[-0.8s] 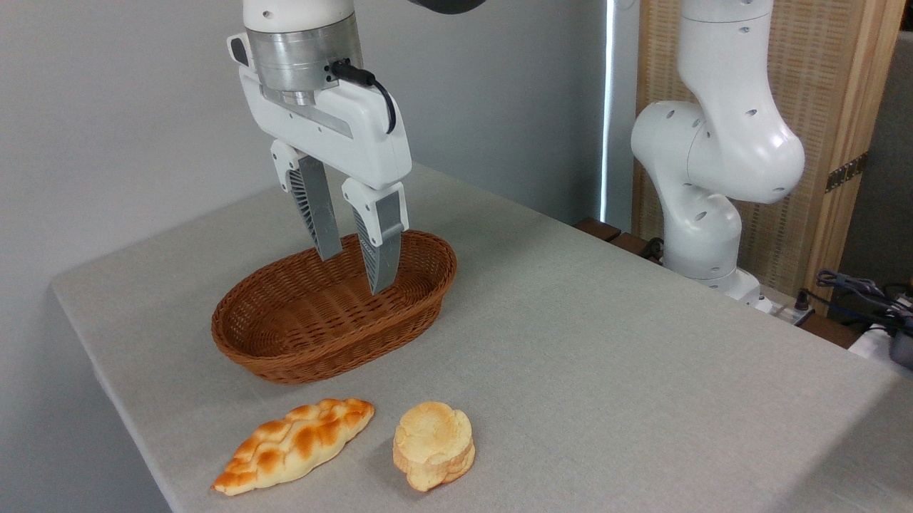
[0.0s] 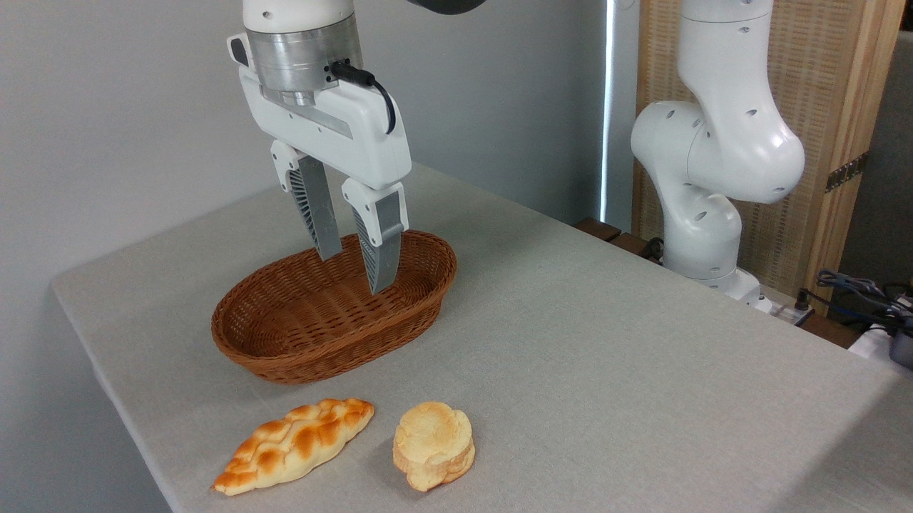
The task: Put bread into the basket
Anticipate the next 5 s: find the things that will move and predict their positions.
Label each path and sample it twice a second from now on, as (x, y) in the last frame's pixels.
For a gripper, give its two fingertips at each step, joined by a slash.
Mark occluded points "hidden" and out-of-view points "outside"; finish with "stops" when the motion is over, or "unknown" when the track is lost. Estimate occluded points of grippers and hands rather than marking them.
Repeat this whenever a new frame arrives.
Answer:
long braided bread: (292, 446) (292, 446) (292, 446) (292, 446) (292, 446) (292, 446) (292, 446) (292, 446) (291, 446) (285, 435) (283, 371)
robot gripper: (330, 256)/(379, 291) (330, 256)/(379, 291) (325, 258)/(375, 294) (282, 316)/(328, 355) (278, 361)/(320, 402) (288, 389)/(327, 435) (289, 399)/(326, 444) (290, 409)/(324, 453) (293, 418)/(322, 456) (291, 409)/(316, 439) (289, 343)/(315, 371)

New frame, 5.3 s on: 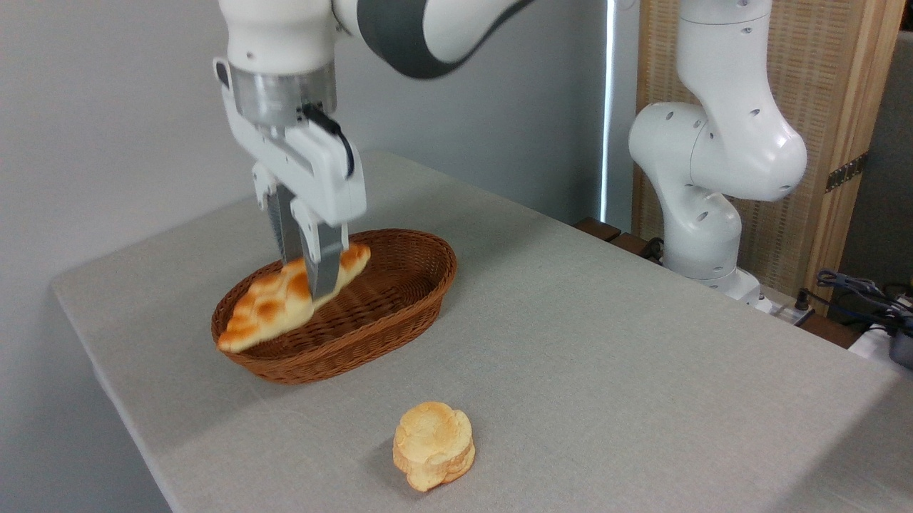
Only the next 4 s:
long braided bread: (290, 299) (305, 289) (321, 278) (340, 319) stops
robot gripper: (295, 271)/(321, 298) (309, 266)/(331, 289) (322, 261)/(341, 281) (320, 254)/(345, 286) (321, 244)/(352, 278) (330, 259)/(372, 292) (335, 250)/(380, 283) (341, 241)/(388, 275) (345, 234)/(394, 268)

